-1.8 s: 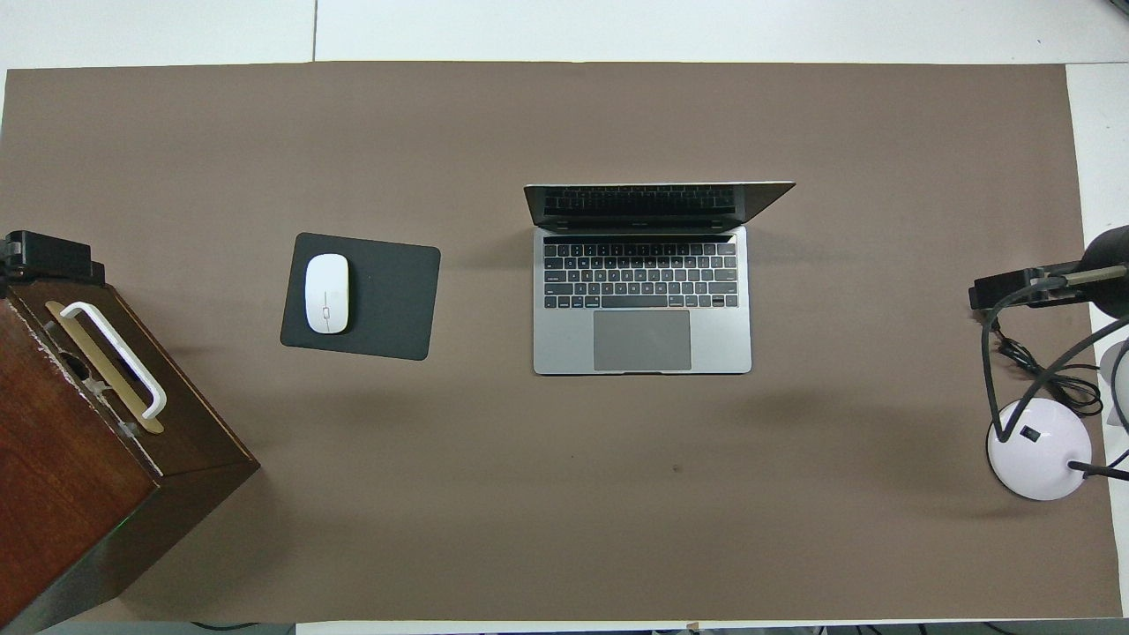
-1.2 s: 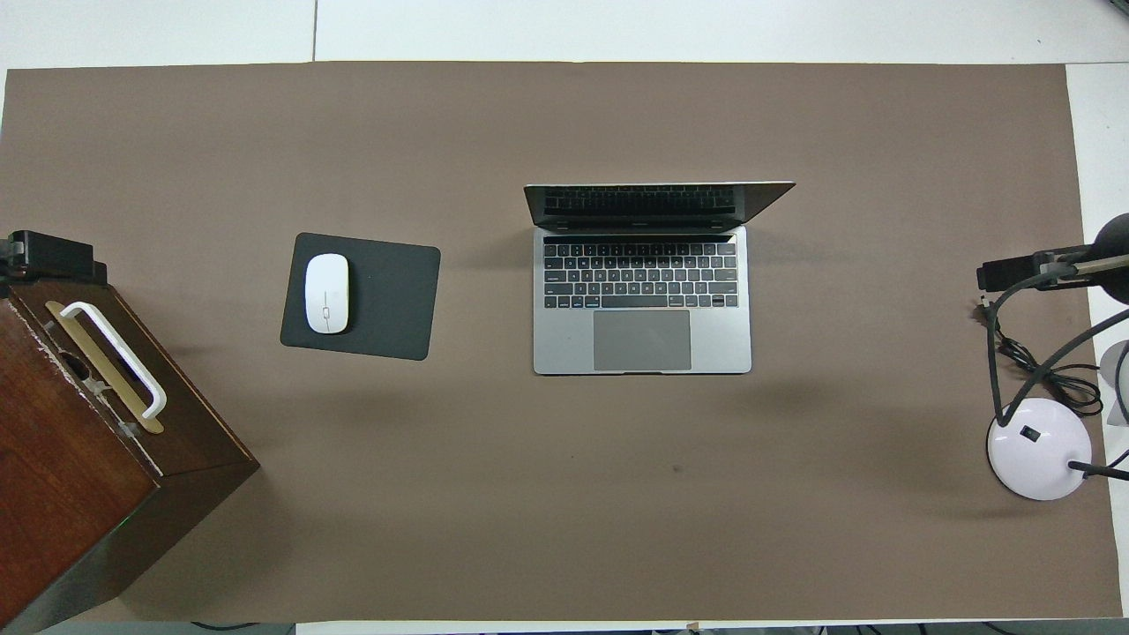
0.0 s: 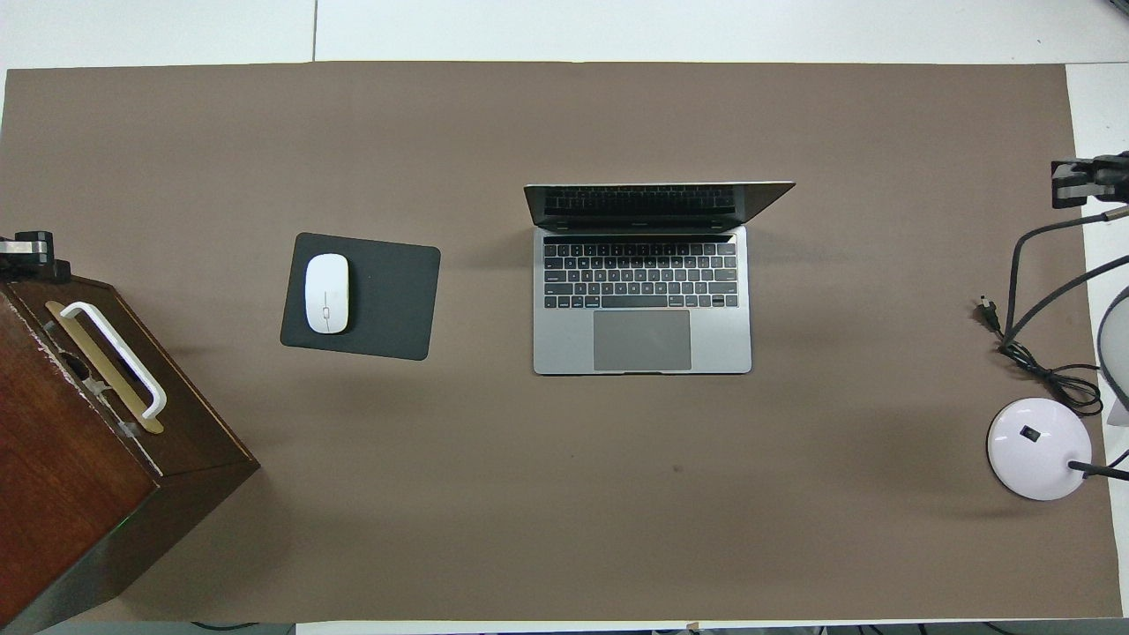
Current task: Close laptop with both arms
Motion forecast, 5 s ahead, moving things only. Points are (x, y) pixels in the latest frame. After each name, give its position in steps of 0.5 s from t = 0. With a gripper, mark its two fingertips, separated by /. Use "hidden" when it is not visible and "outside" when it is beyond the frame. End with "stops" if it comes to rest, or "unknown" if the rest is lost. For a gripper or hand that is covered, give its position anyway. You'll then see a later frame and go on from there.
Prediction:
robot's left gripper: (60, 271)/(53, 272) (47, 230)/(46, 230) (104, 194)/(103, 194) (224, 211)/(223, 211) (345, 268)/(345, 268) (435, 310)/(434, 310) (490, 323)/(490, 323) (518, 327)/(517, 327) (534, 330)/(534, 329) (550, 338)/(549, 338) (548, 341)/(548, 341)
robot's right gripper: (1063, 160)/(1062, 160) (986, 70)/(985, 70) (857, 59)/(856, 59) (761, 87)/(760, 87) (703, 109)/(702, 109) (666, 130)/(665, 130) (659, 129)/(659, 129) (663, 132)/(663, 132) (663, 136)/(662, 136) (655, 152)/(654, 152) (639, 214)/(638, 214)

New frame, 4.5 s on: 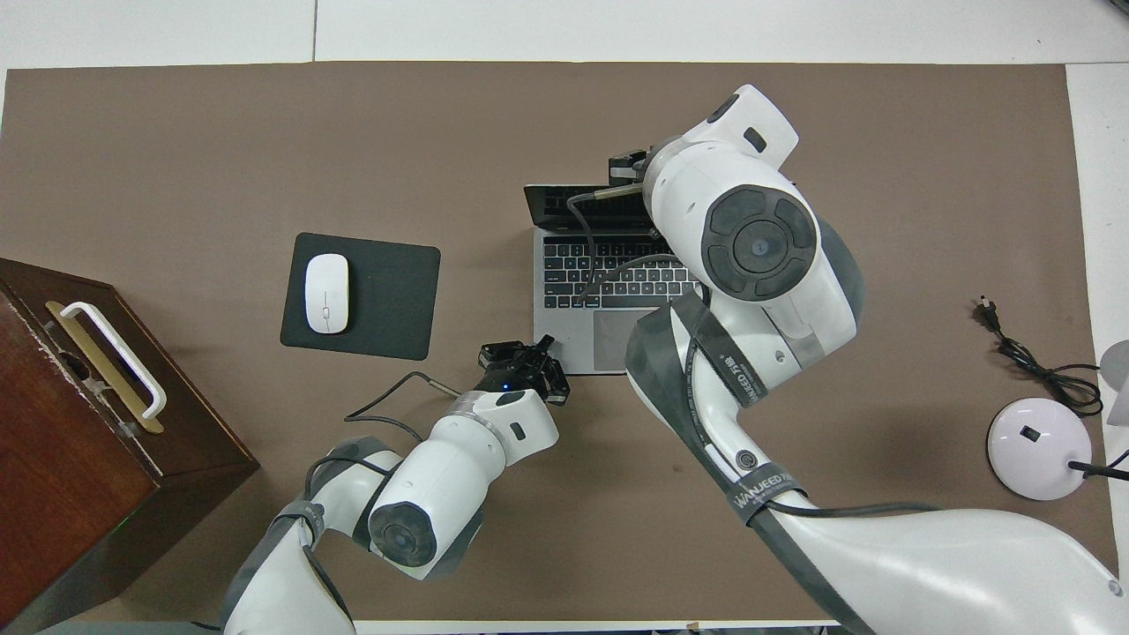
robot's right gripper: (654, 153)/(653, 153) (638, 216)/(638, 216) (640, 268)/(640, 268) (643, 297)/(642, 297) (647, 310)/(646, 310) (647, 312)/(647, 312) (650, 309)/(650, 309) (682, 289)/(682, 289) (832, 242)/(832, 242) (1000, 240)/(999, 240) outside/(1092, 285)

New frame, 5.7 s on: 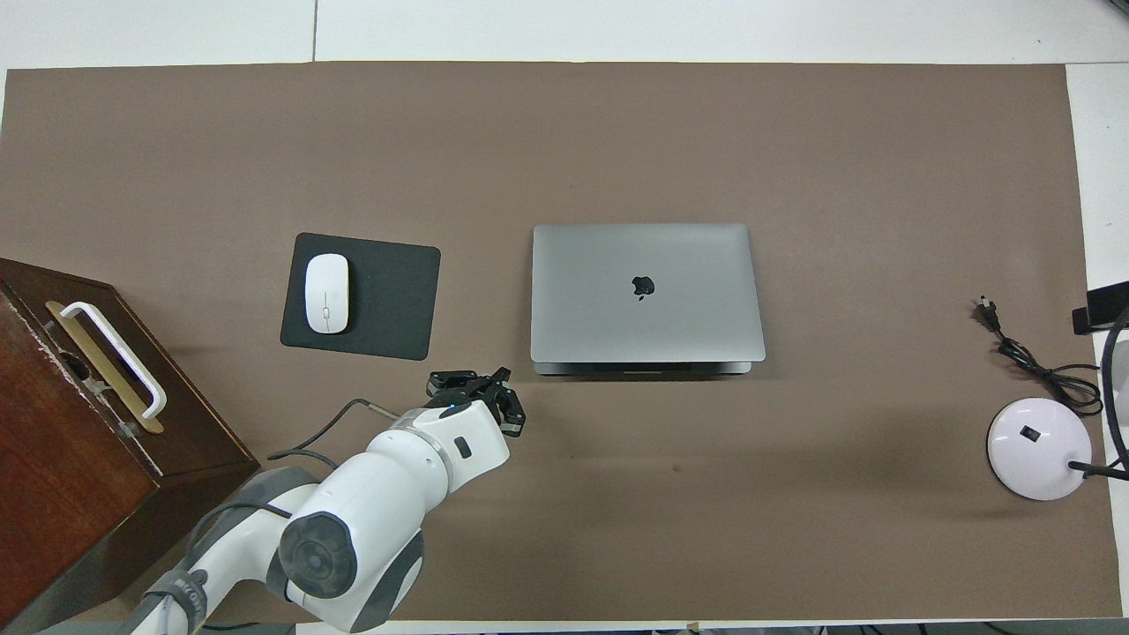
robot's left gripper: (507, 371)/(506, 371) (422, 362)/(421, 362) (303, 345)/(302, 345) (138, 343)/(137, 343) (16, 324)/(6, 323) (20, 275)/outside (50, 241)/outside (67, 246)/outside (81, 247)/outside (82, 245)/outside (74, 250)/outside
robot's right gripper: outside/(1088, 316) outside/(1069, 314) outside/(1062, 290) outside/(1060, 283) outside/(1053, 278) outside/(1056, 277) outside/(1056, 277) outside/(1059, 277) stops

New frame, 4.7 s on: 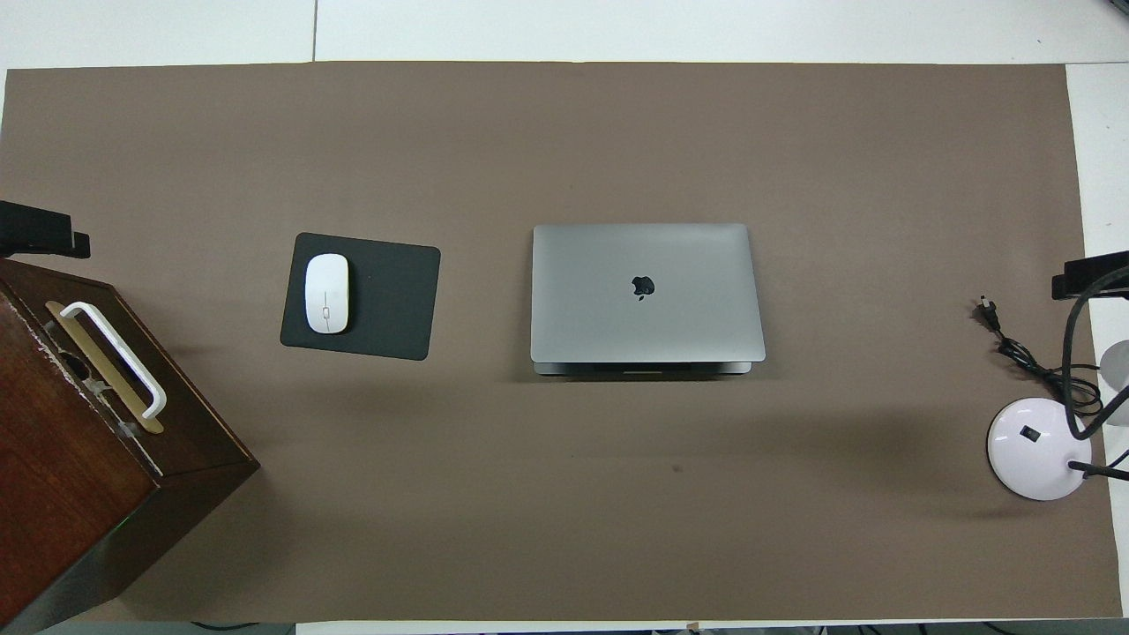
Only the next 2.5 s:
robot's left gripper: (75, 244)/outside (72, 251)/outside (71, 274)/outside (80, 286)/outside stops

